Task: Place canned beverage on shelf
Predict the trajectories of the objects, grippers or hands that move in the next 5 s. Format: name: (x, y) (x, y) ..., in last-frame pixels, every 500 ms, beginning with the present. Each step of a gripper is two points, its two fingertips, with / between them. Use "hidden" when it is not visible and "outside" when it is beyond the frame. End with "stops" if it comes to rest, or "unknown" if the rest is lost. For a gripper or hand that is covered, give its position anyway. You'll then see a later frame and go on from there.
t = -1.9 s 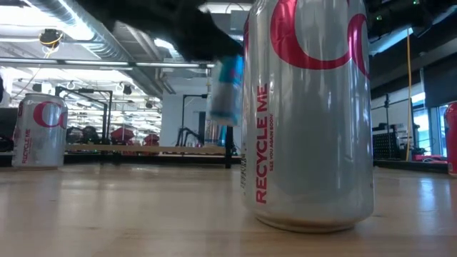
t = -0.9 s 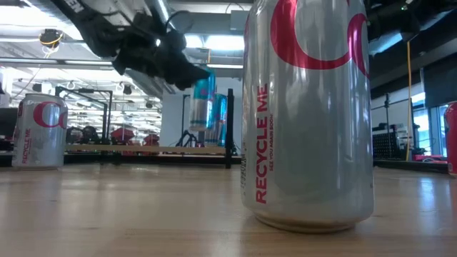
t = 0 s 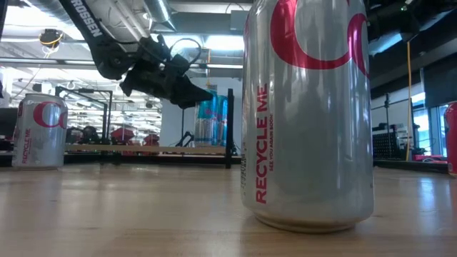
silver Diet Coke can: (40, 131) (40, 131) (40, 131) (40, 131) (40, 131) (40, 131) (40, 131) (40, 131) (40, 131) (46, 132) (60, 132)
robot's left gripper: (213, 102)/(212, 97) (213, 103)/(213, 96) (215, 101)/(215, 93) (212, 69)/(212, 60) (218, 33)/(211, 11) (145, 57)/(147, 36) (67, 70)/(82, 62) (37, 88)/(54, 86) (38, 90)/(56, 86) (36, 103)/(52, 100) (54, 107)/(66, 102)

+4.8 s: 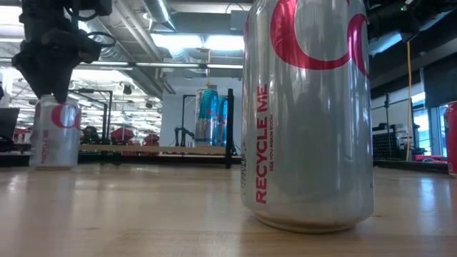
silver Diet Coke can: (56, 132) (66, 132) (76, 131) (86, 131) (115, 131) (122, 131) (123, 131) (123, 131) (122, 131) (125, 116) (160, 91)
robot's left gripper: (47, 104)/(61, 101) (56, 107)/(68, 103) (63, 124)/(79, 118) (93, 121)/(89, 116) (129, 123)/(117, 115) (134, 121)/(115, 112) (140, 94)/(144, 76) (129, 98)/(138, 87) (125, 117)/(132, 108) (129, 107)/(126, 102) (166, 76)/(166, 72)

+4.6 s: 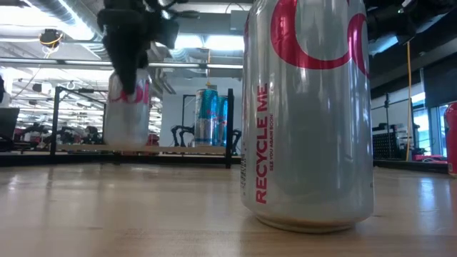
silver Diet Coke can: (127, 109) (168, 86) (184, 110) (186, 120) stops
robot's left gripper: (135, 97)/(133, 92) (169, 80)/(169, 76) (186, 103)/(187, 98) (189, 113)/(189, 108) (187, 115)/(187, 110) (186, 116)/(187, 110) (192, 63)/(192, 44) (205, 49)/(193, 25) (249, 64)/(220, 31) (293, 20)/outside (302, 1)/outside
robot's right gripper: (286, 46)/(283, 61) (285, 44)/(283, 60) (282, 37)/(281, 53) (282, 35)/(280, 49) (280, 39)/(279, 53) (279, 37)/(278, 51) (279, 36)/(278, 51) (278, 30)/(278, 48) (286, 6)/(276, 32) outside/(278, 19) outside/(278, 15)

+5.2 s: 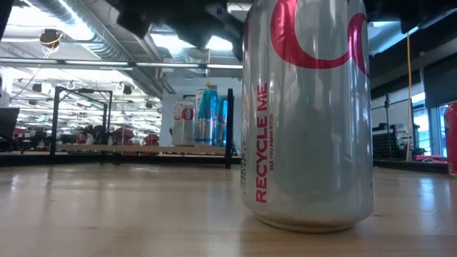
silver Diet Coke can: (308, 107) (308, 107) (245, 106) (182, 106) (158, 121) (164, 127) (167, 128) stops
robot's left gripper: (314, 43)/outside (333, 50)/outside (292, 22)/outside (194, 58)/(163, 41) (172, 100)/(139, 83) (179, 107)/(150, 85) (179, 70)/(175, 52) (183, 62)/(192, 53) (190, 74)/(199, 66) (194, 76)/(207, 67) (205, 24)/(213, 5)
robot's right gripper: outside/(273, 19) outside/(269, 20) outside/(269, 21) outside/(269, 21) outside/(269, 21) outside/(269, 20) outside/(269, 21) outside/(273, 19) (262, 2)/(272, 14) (260, 21)/(268, 31) outside/(266, 10)

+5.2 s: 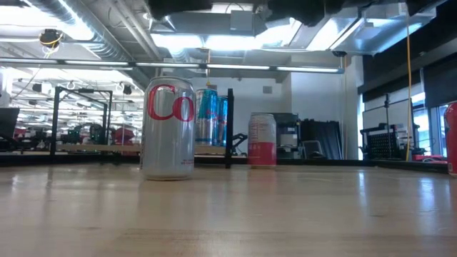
silver Diet Coke can: (168, 128) (168, 128) (168, 128) (168, 128) (167, 128) (165, 109) (166, 99) (172, 96) (177, 114) (183, 119) (182, 120)
robot's left gripper: (214, 5)/outside (207, 36)/(207, 3) (175, 76)/(185, 50) (174, 108)/(190, 90) (170, 108)/(182, 96) (170, 92)/(169, 83) (171, 80)/(168, 72) (177, 76)/(175, 69) (181, 103)/(179, 99) (185, 108)/(183, 104) (184, 108)/(181, 103)
robot's right gripper: outside/(269, 2) outside outside outside outside outside outside (277, 16)/(271, 29) (269, 39)/(264, 44) (269, 46)/(264, 51) (269, 47)/(264, 52)

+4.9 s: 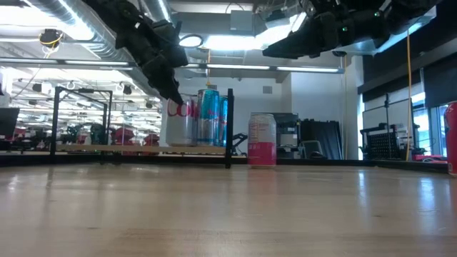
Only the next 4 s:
pink and white can: (262, 141) (262, 141) (262, 141) (262, 141) (262, 141) (257, 146) (251, 151) (248, 153) (247, 153)
robot's left gripper: (184, 108)/(181, 103) (188, 95)/(187, 91) (187, 73)/(187, 62) (190, 71)/(184, 57) (195, 57)/(187, 40) (196, 59)/(187, 42) (199, 67)/(191, 52) (203, 78)/(196, 60) (203, 93)/(196, 74)
robot's right gripper: (269, 47)/(264, 52) (270, 48)/(264, 54) (268, 66)/(272, 66) (272, 102)/(274, 106) (263, 109)/(264, 110) (255, 120)/(260, 119) (256, 121)/(259, 121) (255, 133)/(257, 131) (248, 126)/(248, 125)

